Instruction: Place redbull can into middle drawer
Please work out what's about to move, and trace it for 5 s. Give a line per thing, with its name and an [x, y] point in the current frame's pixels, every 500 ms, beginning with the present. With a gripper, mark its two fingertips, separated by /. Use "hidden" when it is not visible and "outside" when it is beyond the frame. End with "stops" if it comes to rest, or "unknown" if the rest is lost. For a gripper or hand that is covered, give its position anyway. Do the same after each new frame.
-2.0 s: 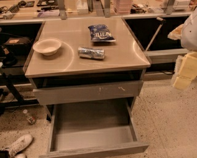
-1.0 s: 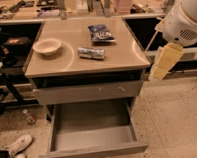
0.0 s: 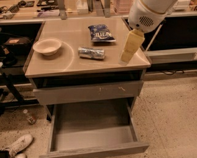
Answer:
robot gripper with yellow fingers: [123, 64]/[123, 58] [108, 60]/[110, 53] [97, 59]/[99, 52] [96, 59]/[98, 51] [92, 56]/[95, 48] [90, 55]/[93, 47] [89, 58]/[92, 48] [87, 61]/[90, 50] [86, 64]/[89, 53] [87, 65]/[90, 54] [88, 62]/[90, 56]

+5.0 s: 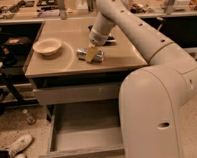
silver and blue Red Bull can: [90, 55] [90, 55] [90, 55] [95, 57] [102, 61] [106, 67] [107, 72] [107, 84] [104, 102] [102, 106] [97, 117]
robot gripper with yellow fingers: [88, 62]/[90, 56] [88, 61]/[90, 56] [89, 61]/[90, 56] [92, 63]/[94, 58] [99, 68]/[100, 63] [103, 73]/[104, 68] [104, 79]/[105, 73] [103, 92]/[105, 86] [101, 110]/[102, 103] [98, 113]/[100, 107] [93, 124]/[94, 118]

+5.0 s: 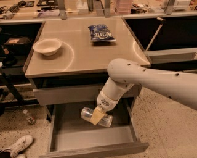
silver and blue Red Bull can: [97, 117] [95, 122] [91, 126] [88, 129] [87, 131] [86, 133] [86, 134] [87, 130] [88, 128] stops
robot gripper with yellow fingers: [93, 124]/[94, 118] [90, 129]/[92, 123] [87, 131]/[89, 126] [83, 134]/[85, 129] [82, 135]/[84, 130] [80, 137]/[83, 132] [81, 137]/[83, 133] [82, 133]/[85, 129] [83, 131]/[86, 127] stops

